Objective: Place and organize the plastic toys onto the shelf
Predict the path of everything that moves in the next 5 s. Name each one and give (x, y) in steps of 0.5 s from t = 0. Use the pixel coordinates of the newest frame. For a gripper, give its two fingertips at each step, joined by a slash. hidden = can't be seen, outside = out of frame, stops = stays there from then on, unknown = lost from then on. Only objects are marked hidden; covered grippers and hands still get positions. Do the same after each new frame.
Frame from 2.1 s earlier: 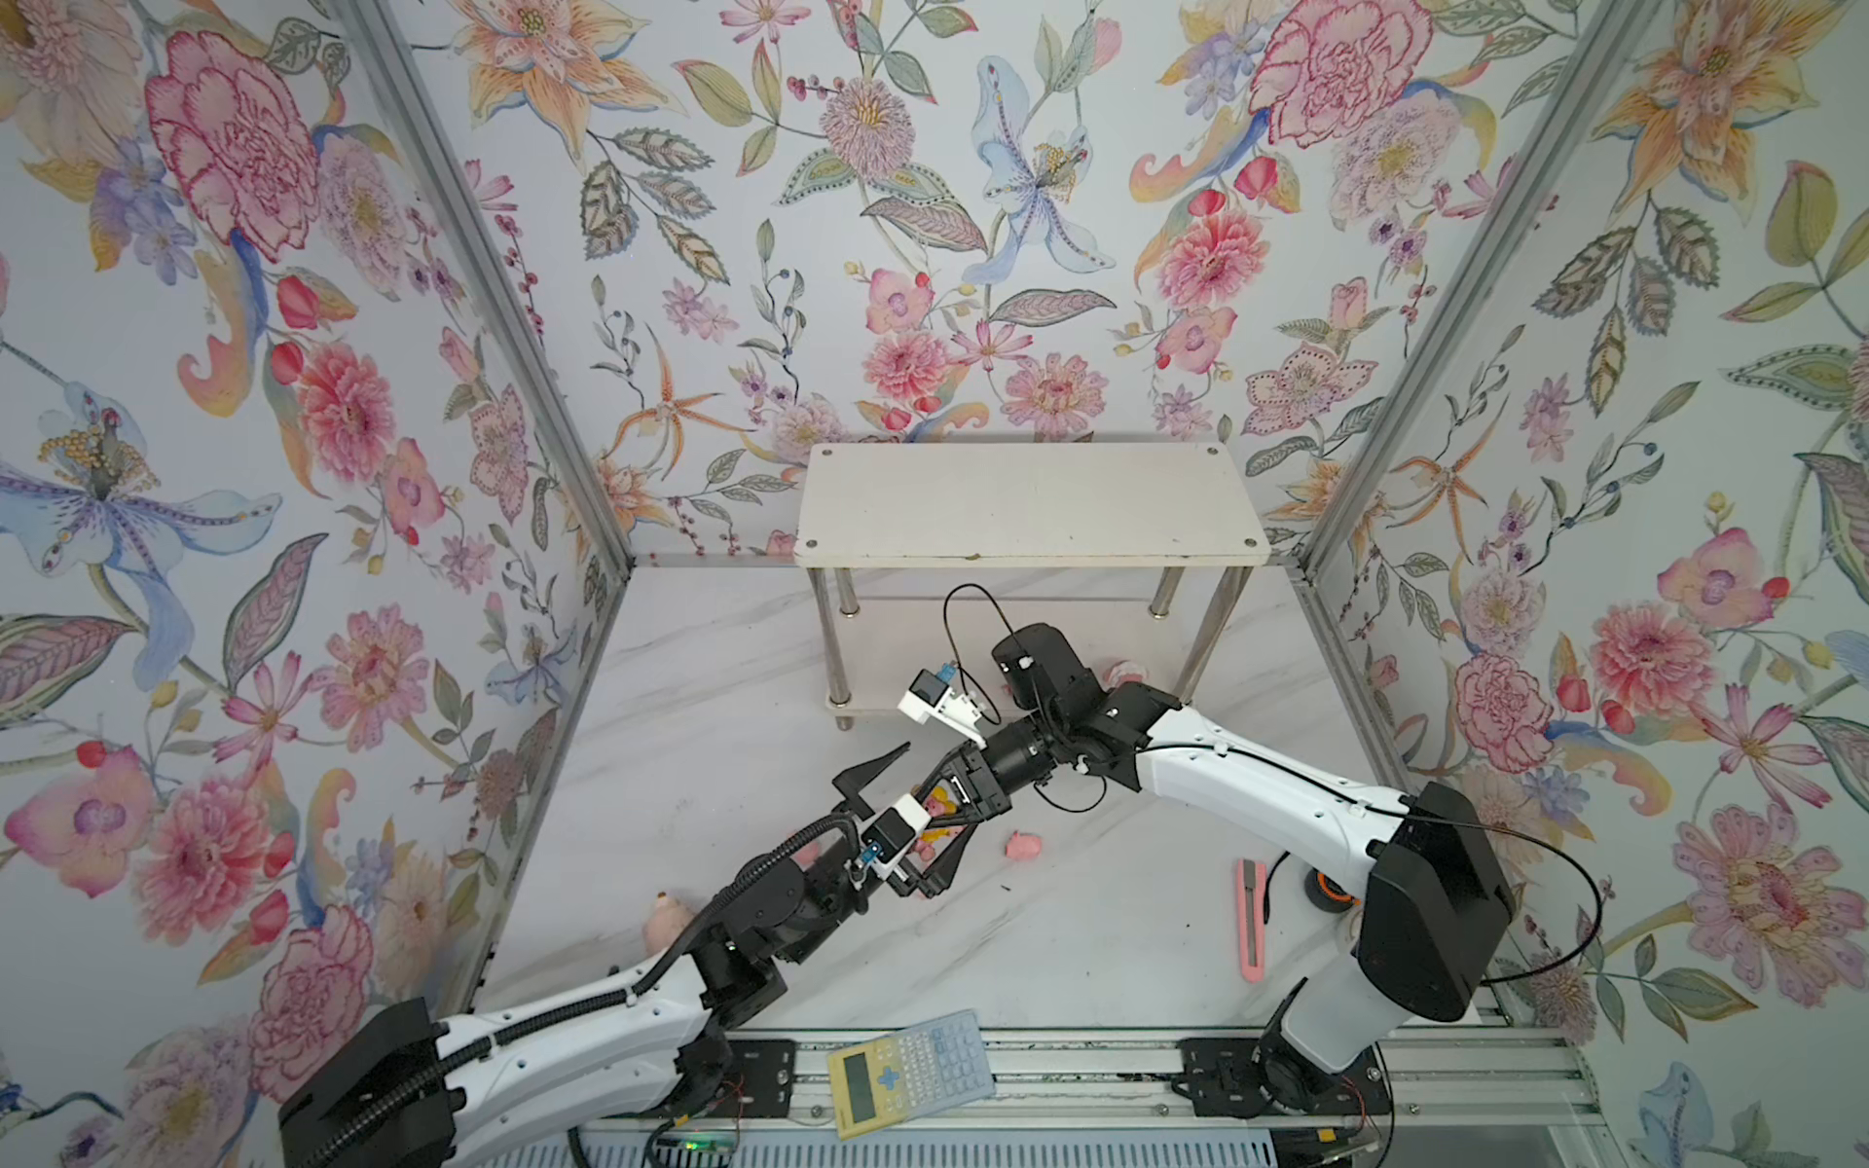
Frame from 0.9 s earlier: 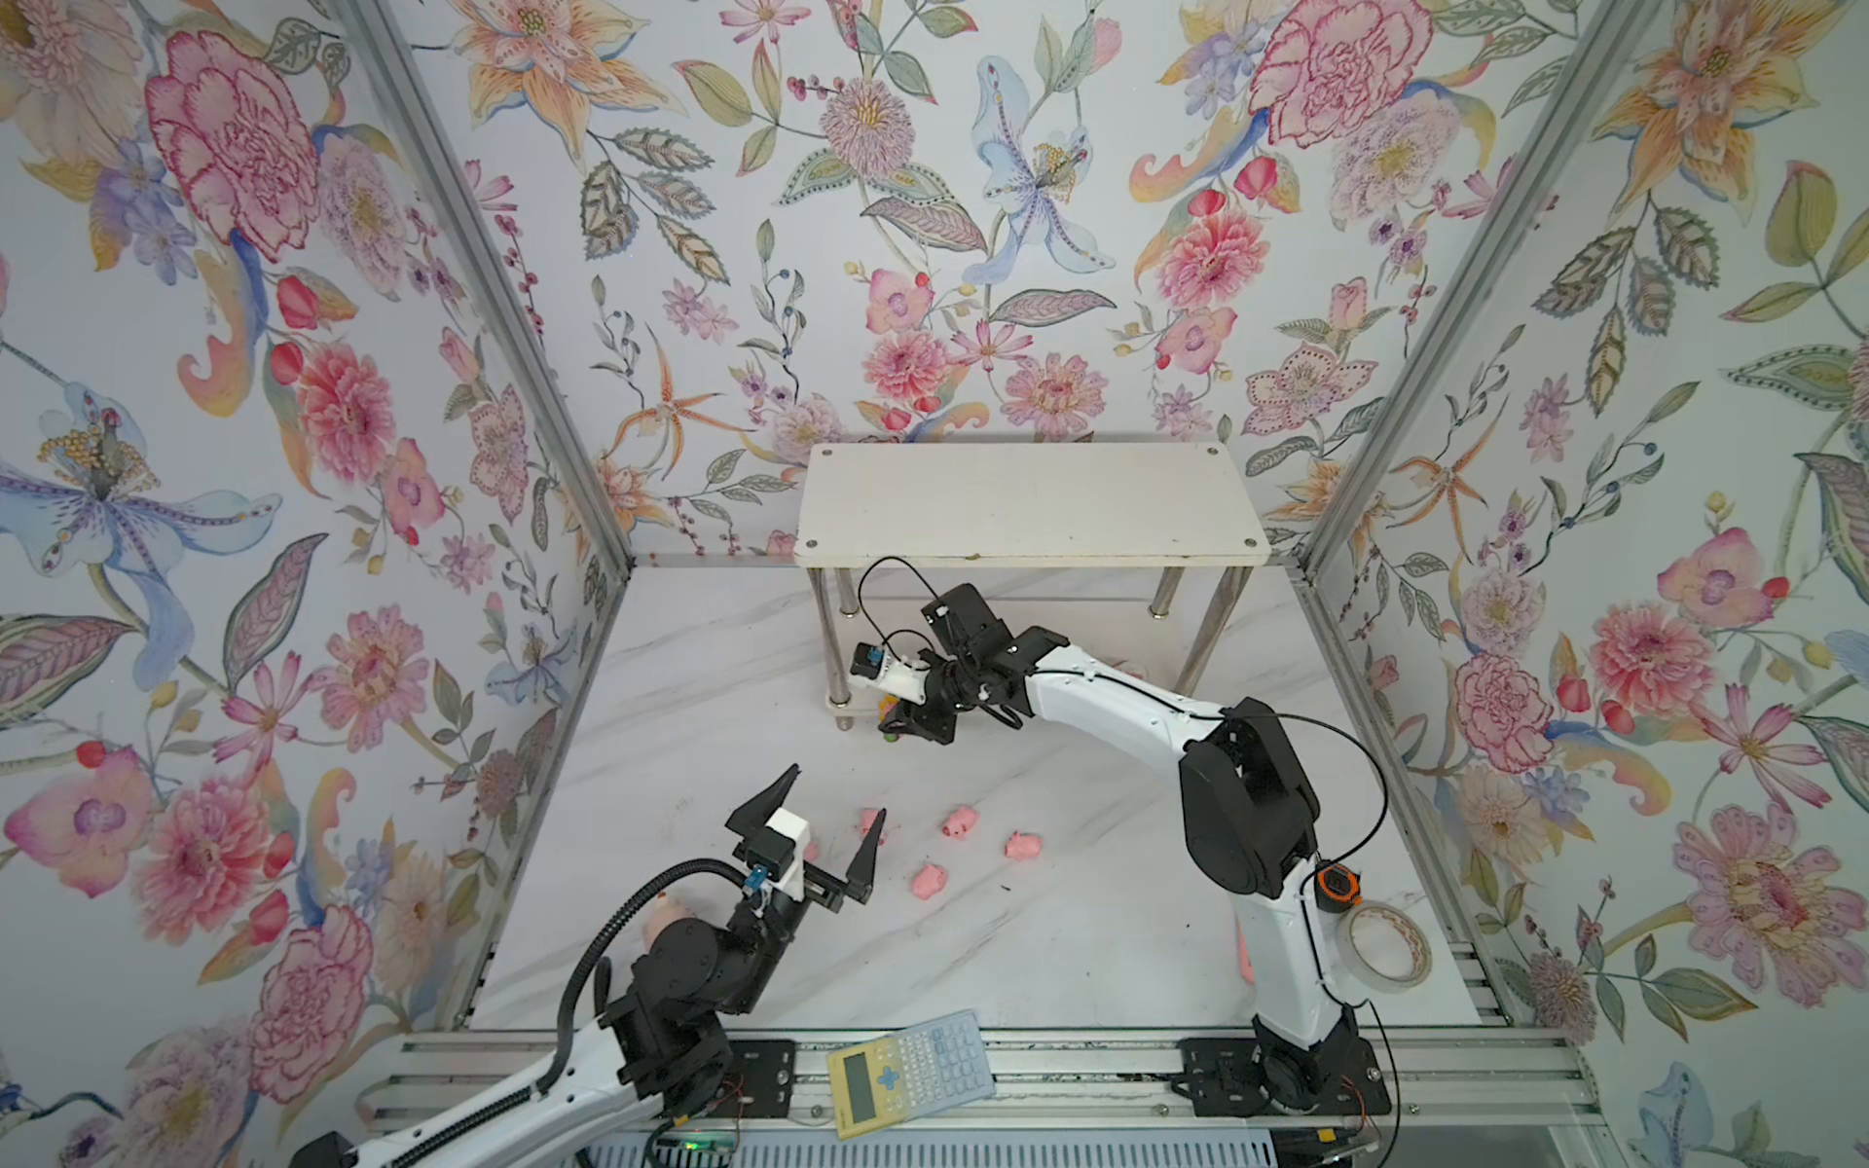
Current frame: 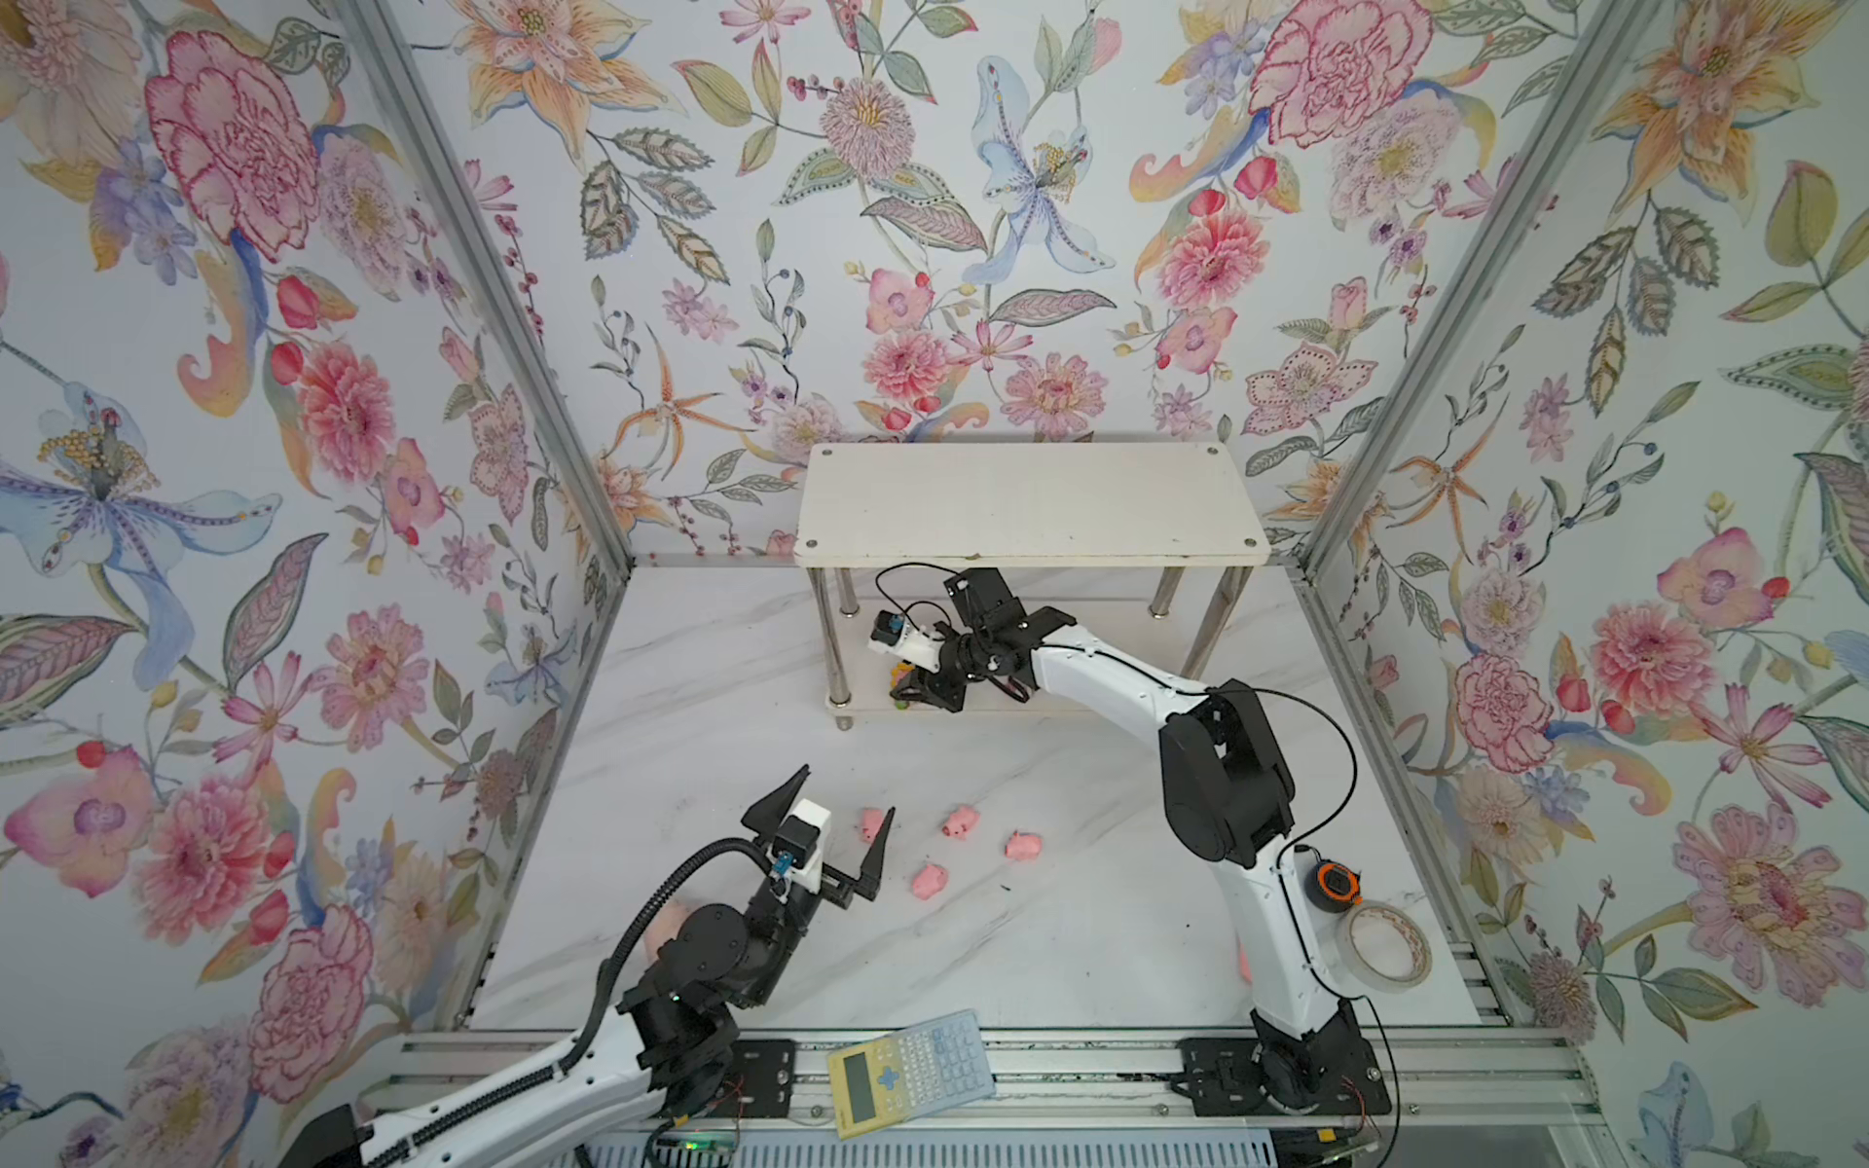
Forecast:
robot's left gripper: (812, 769)/(892, 809) (809, 768)/(889, 807) (809, 768)/(889, 806) (809, 768)/(889, 806) (813, 768)/(893, 807) (806, 766)/(886, 805) (793, 765)/(875, 796) (753, 766)/(832, 786) (836, 744)/(916, 764) (841, 752)/(905, 767) (866, 756)/(922, 773)
robot's right gripper: (897, 686)/(901, 669) (911, 679)/(918, 652) (907, 681)/(913, 660) (904, 685)/(911, 662) (898, 697)/(916, 646) (907, 689)/(930, 637) (930, 688)/(962, 634) (943, 808)/(984, 748) (1047, 847)/(1047, 847) (1027, 847)/(1027, 847) (1023, 838)/(1023, 838)

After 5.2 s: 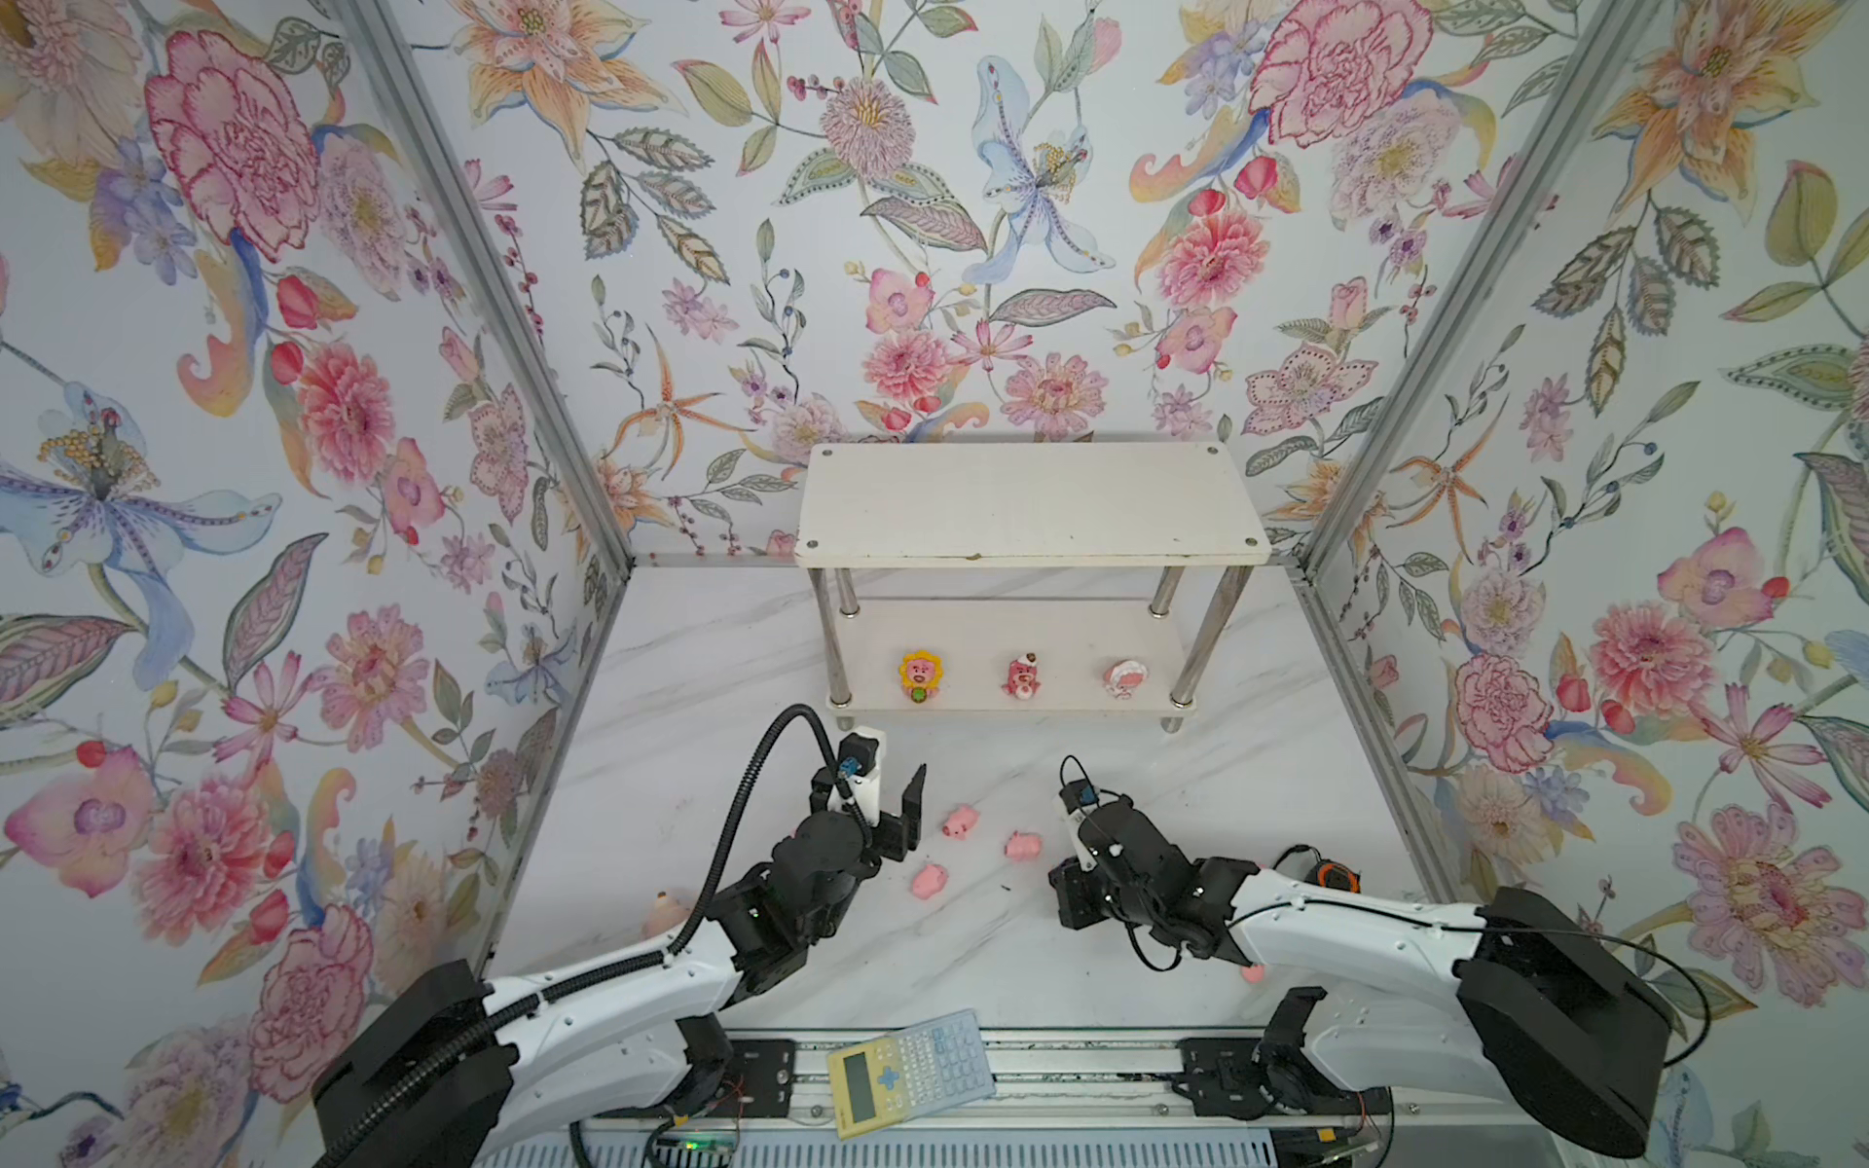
pink toy pig: (1022, 847) (1022, 847) (1022, 847) (1022, 847) (1027, 855) (1033, 869) (1031, 873) hidden hidden hidden (1177, 642)
robot's right gripper: (1048, 871)/(1048, 871) (1043, 845)/(1043, 845) (1034, 870)/(1034, 870) (1044, 852)/(1044, 852) (1023, 839)/(1023, 839) (1062, 882)/(1062, 882) (1012, 885)/(1052, 875) (987, 866)/(1029, 856) (996, 852)/(1007, 849) (1047, 821)/(1051, 820) (1170, 634)/(1175, 634)

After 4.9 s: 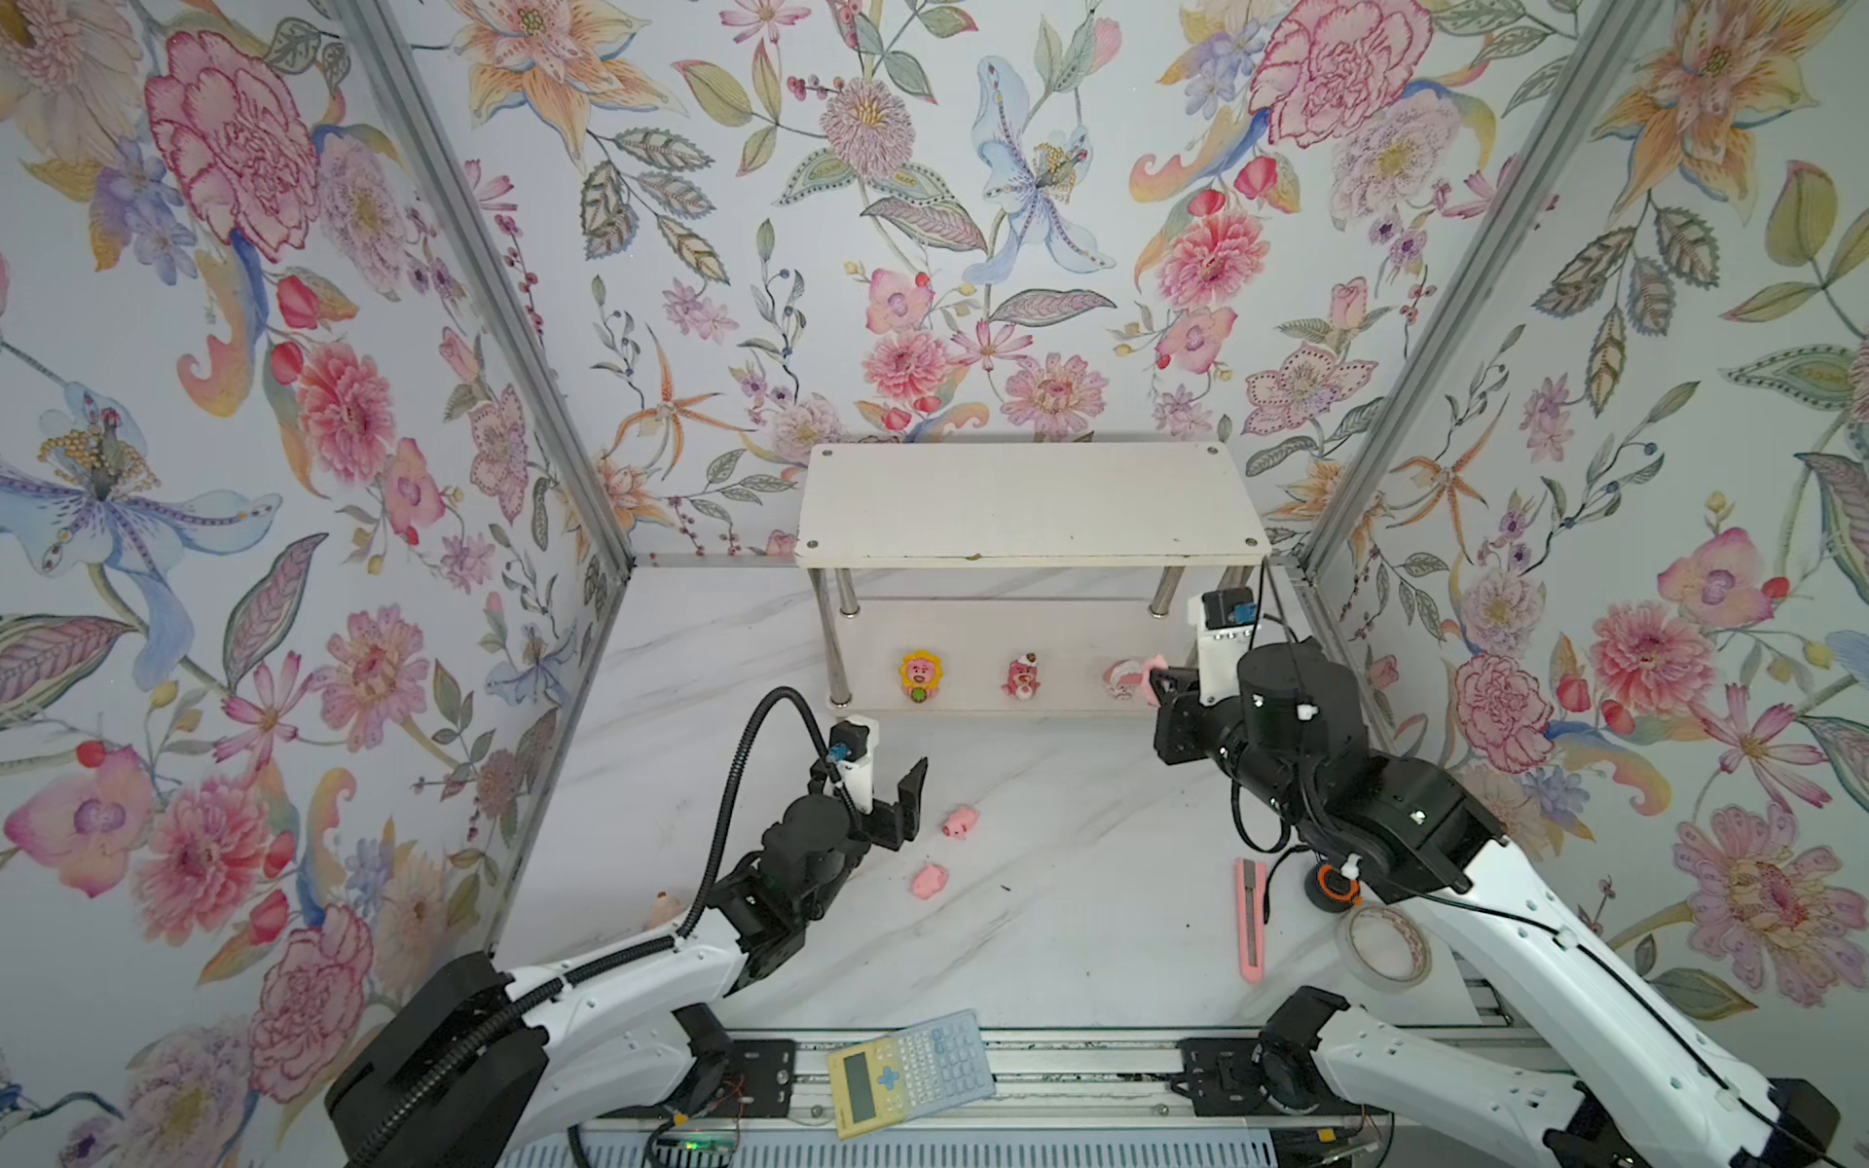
pink toy pig: (1162, 675) (1235, 514) (1209, 508) (1212, 515) (1199, 520) stops
robot's right gripper: (1149, 679)/(1152, 678) (1222, 509)/(1226, 509) (1200, 504)/(1204, 503) (1205, 512)/(1212, 511) (1179, 516)/(1222, 512) (1177, 507)/(1224, 504) (1170, 511)/(1200, 508) (1156, 510)/(1207, 506) (1206, 550)/(1279, 541) (983, 825)/(1005, 805) (968, 837)/(968, 837)

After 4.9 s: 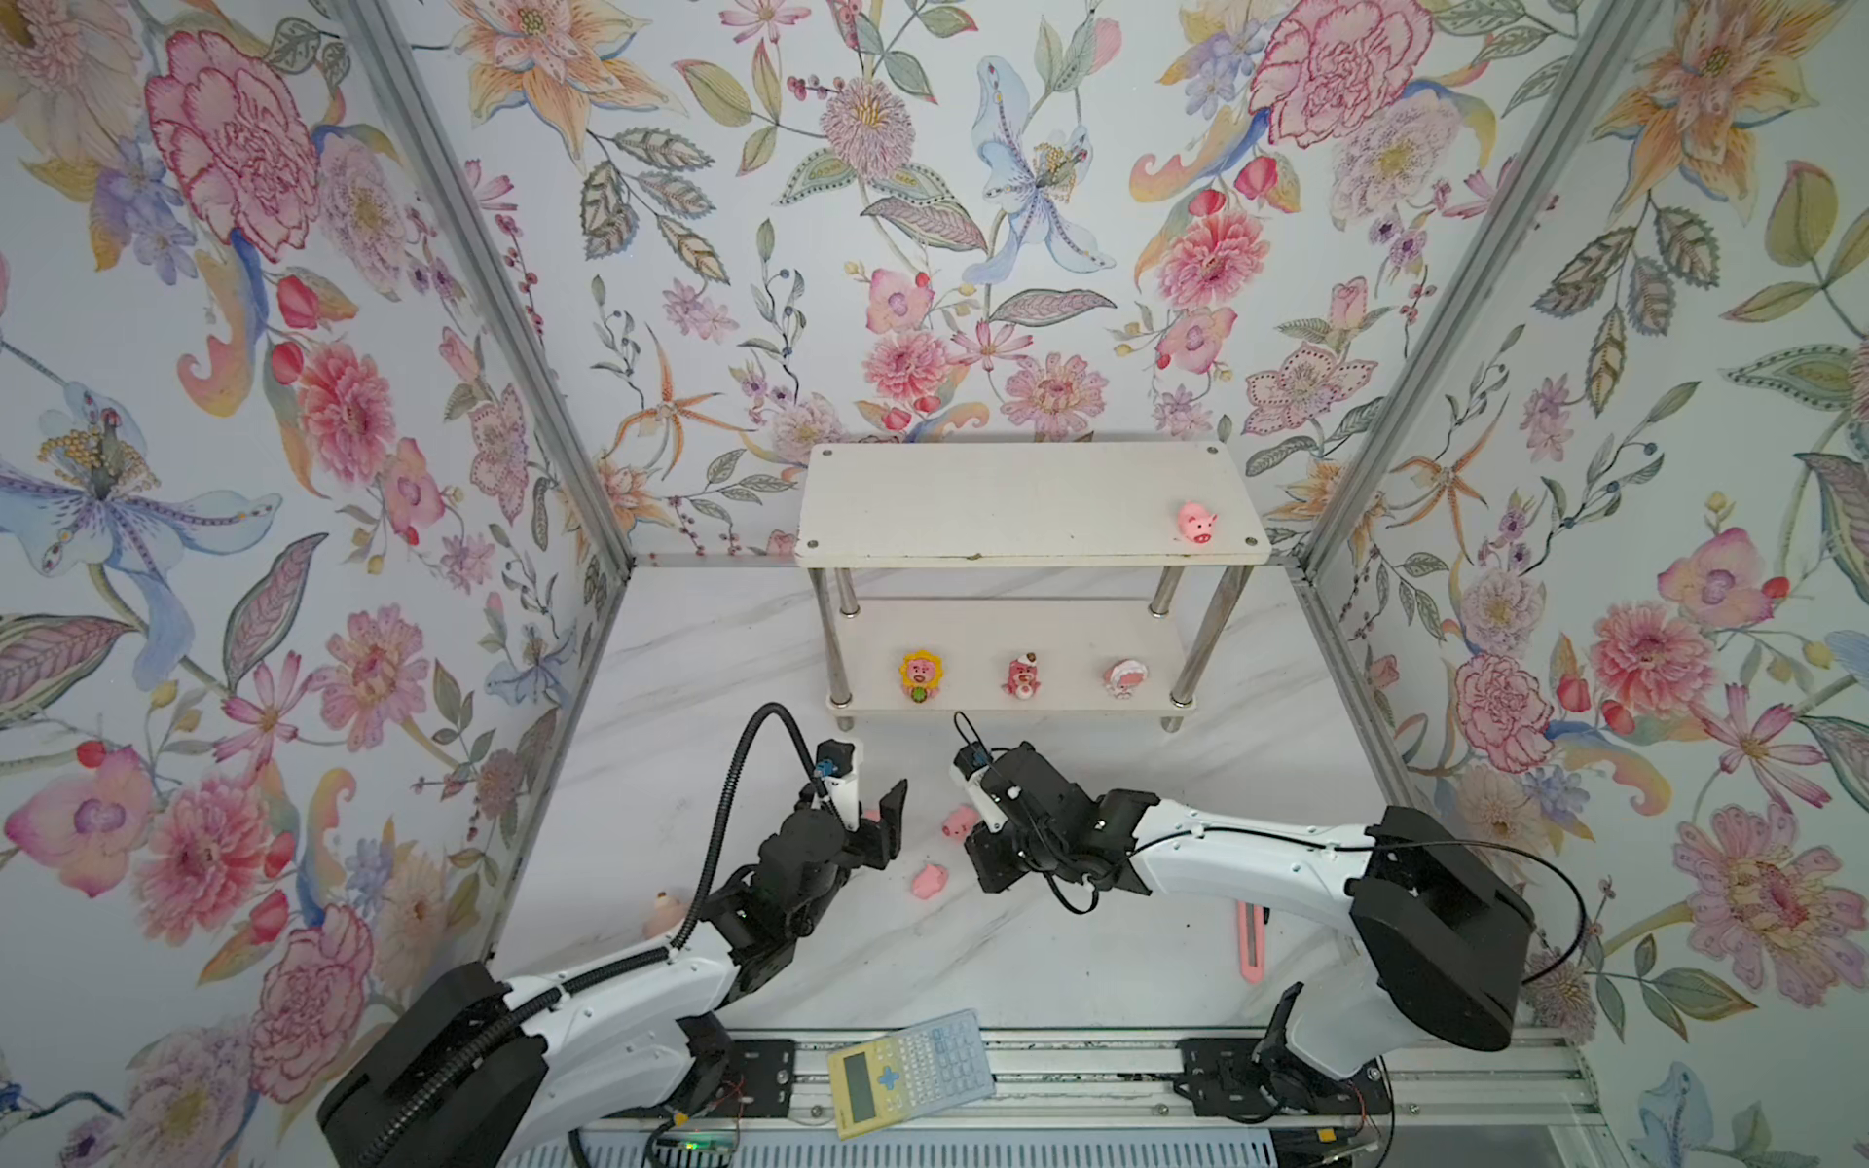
pink toy pig: (958, 821) (952, 818) (929, 809) hidden hidden hidden hidden hidden hidden (1121, 517) hidden
robot's right gripper: (965, 842)/(965, 842) (961, 817)/(961, 817) (922, 792)/(922, 792) (903, 830)/(923, 818) (901, 815)/(936, 799) (896, 794)/(917, 784) (931, 800)/(940, 795) (1061, 647)/(1075, 641) (1126, 516)/(1139, 513) (1110, 520)/(1124, 517) (1105, 503)/(1121, 499)

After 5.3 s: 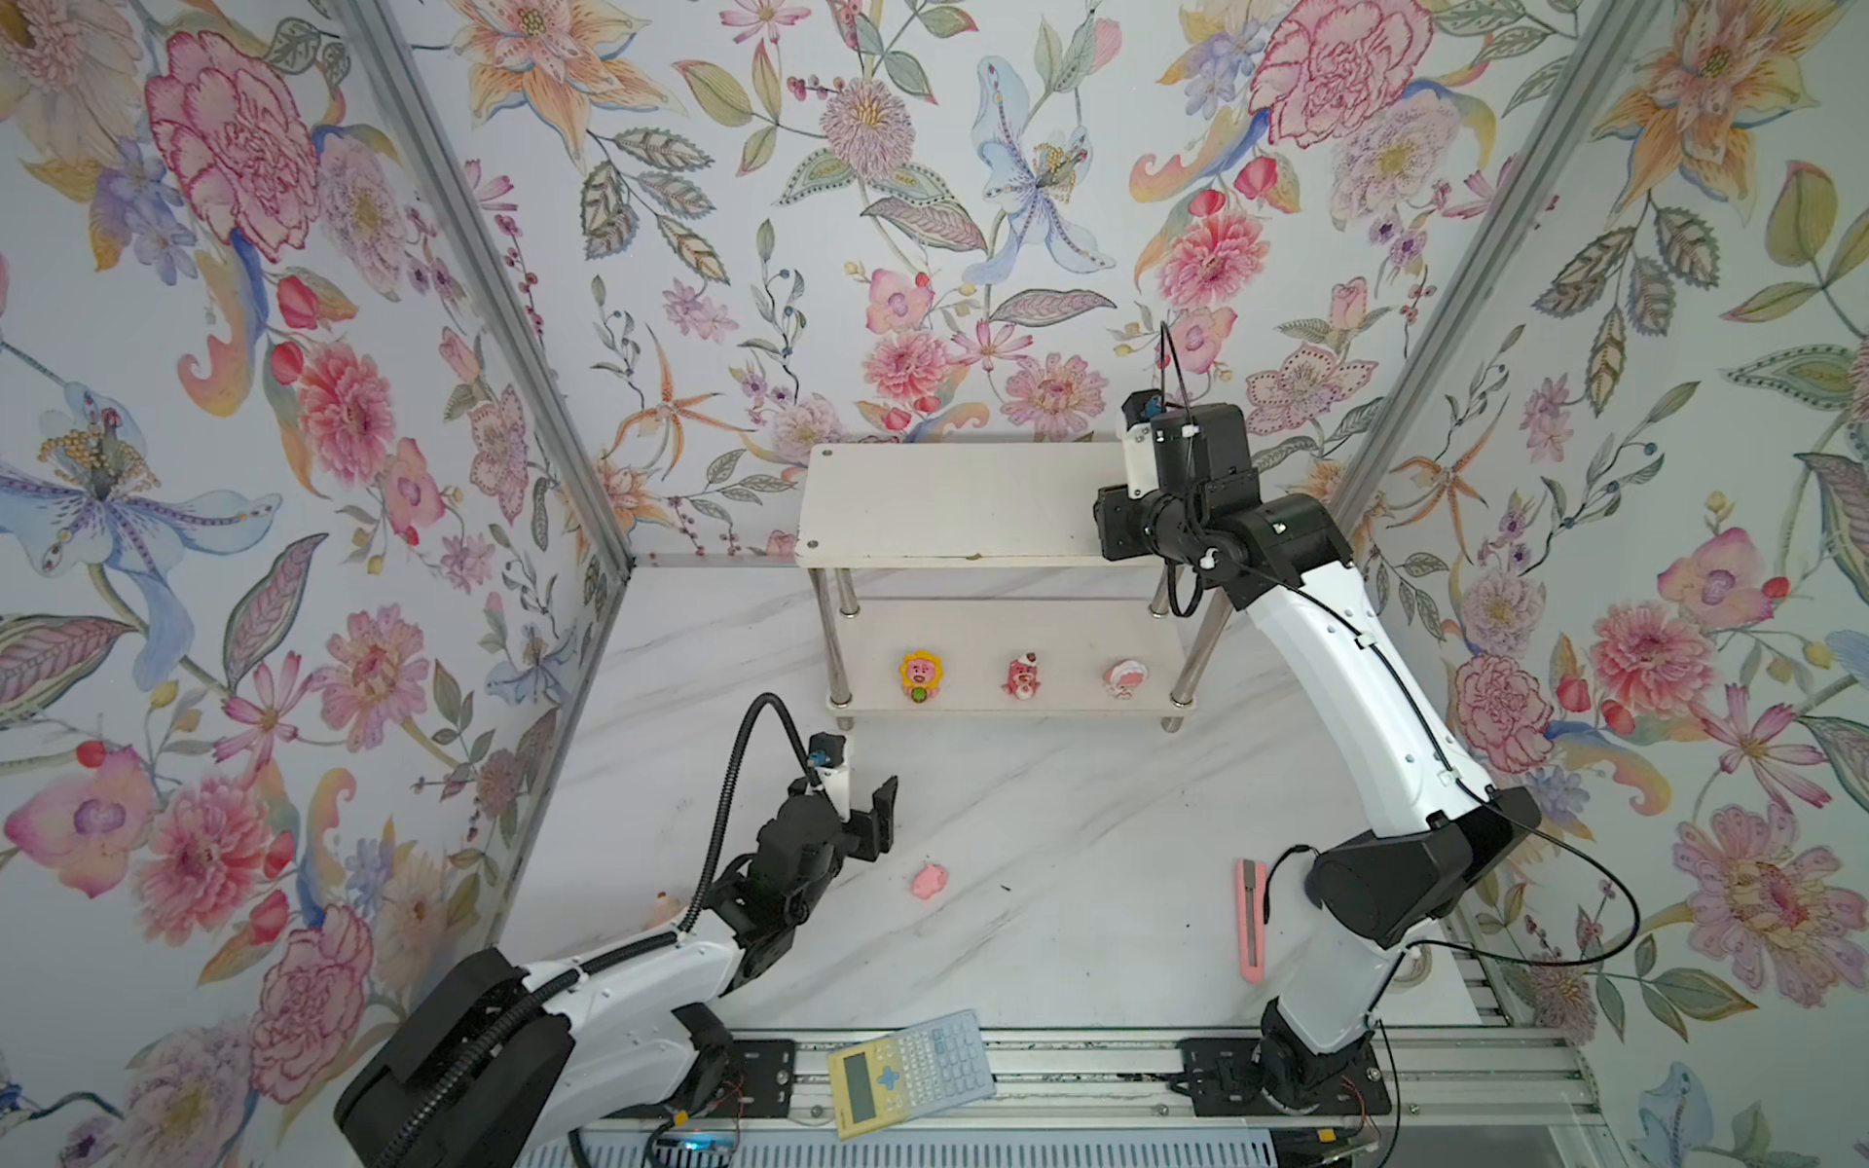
robot's right gripper: (1095, 508)/(1128, 501) (1084, 512)/(1140, 500) (1120, 510)/(1188, 496) (1005, 757)/(1026, 738) (922, 926)/(939, 889) (904, 914)/(920, 873) (900, 896)/(917, 860) (933, 907)/(952, 873) (936, 871)/(954, 847) (952, 937)/(968, 910) (941, 942)/(965, 913)

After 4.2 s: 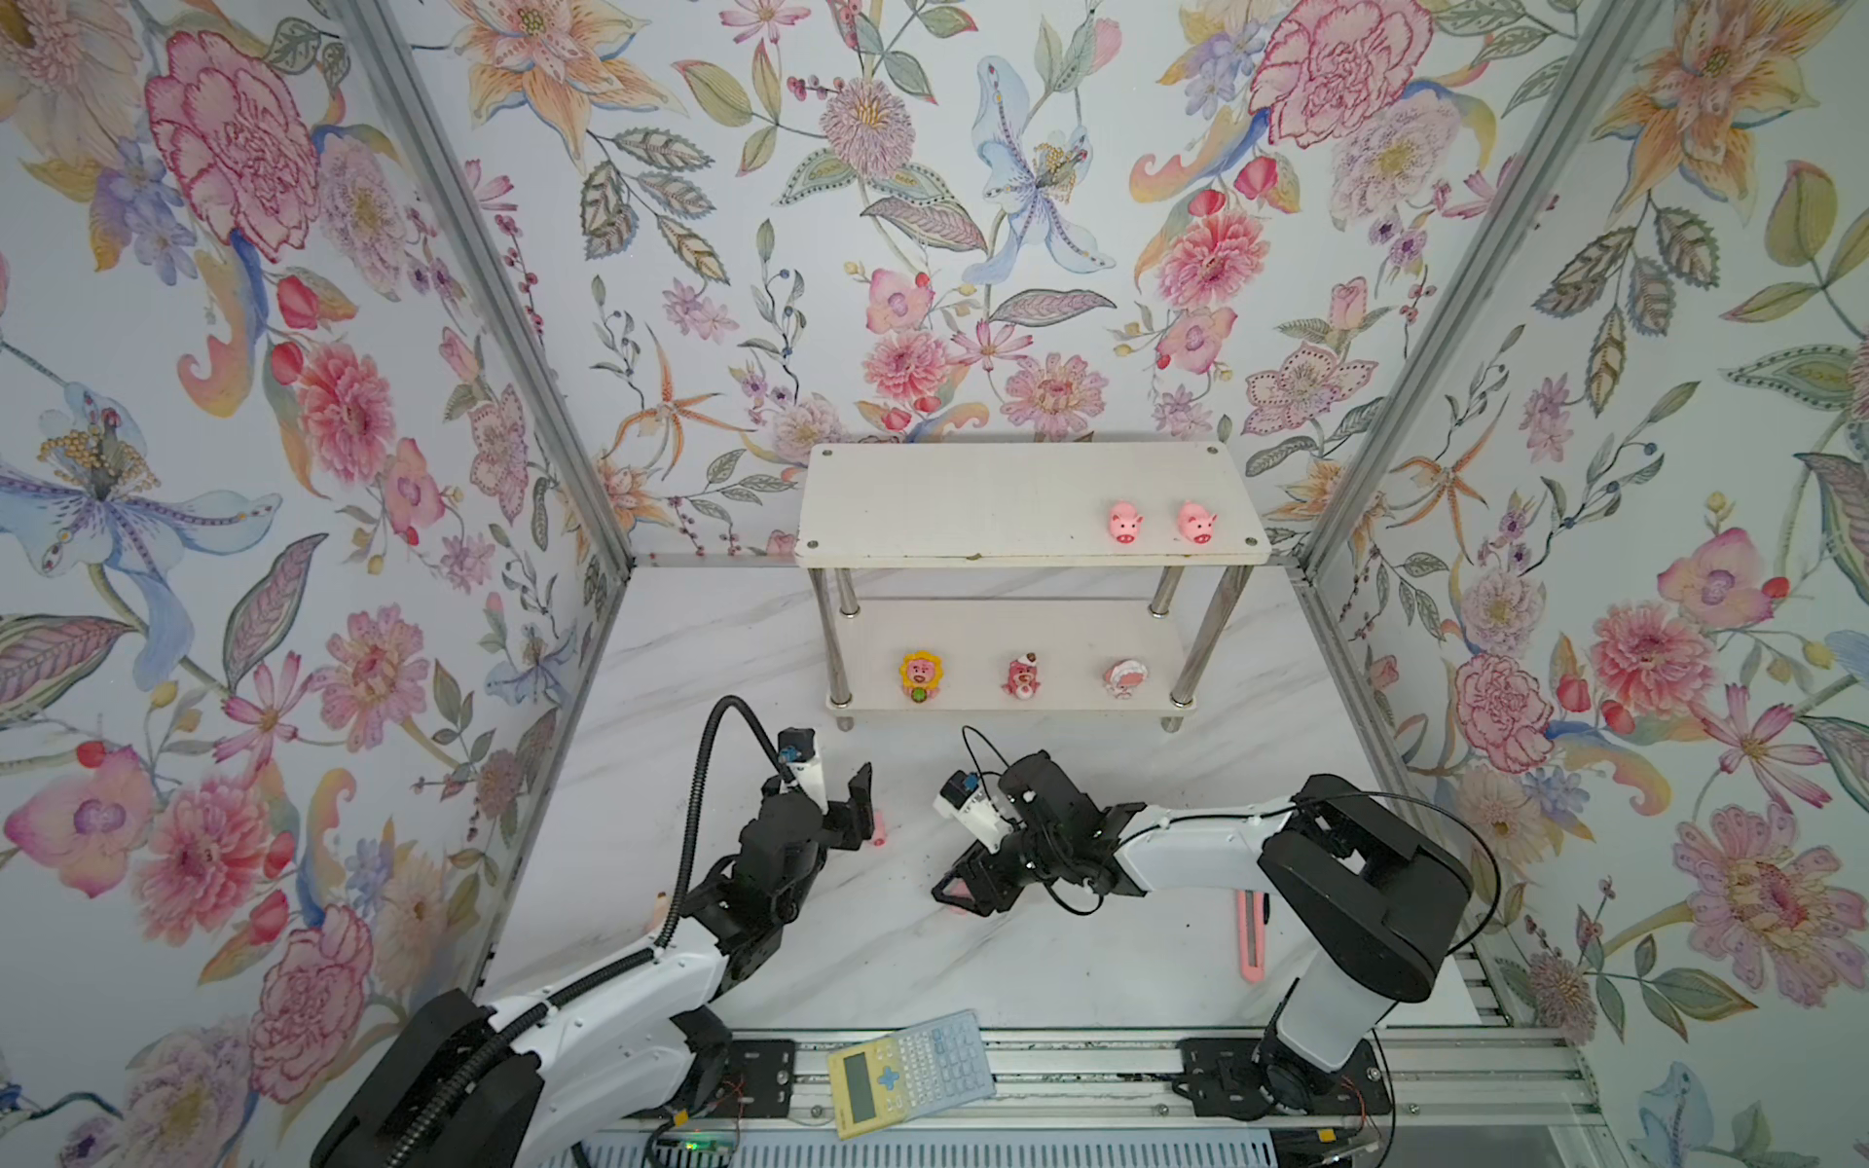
pink toy pig: (958, 885) hidden hidden hidden (952, 803) (992, 597) (1032, 530) (1040, 519) (1032, 517) stops
robot's right gripper: (936, 889)/(954, 865) (952, 971)/(968, 940) (926, 950)/(950, 921) (926, 952)/(948, 925) (944, 868)/(959, 851) (967, 596)/(987, 576) (1017, 541)/(1039, 521) (1025, 529)/(1049, 507) stops

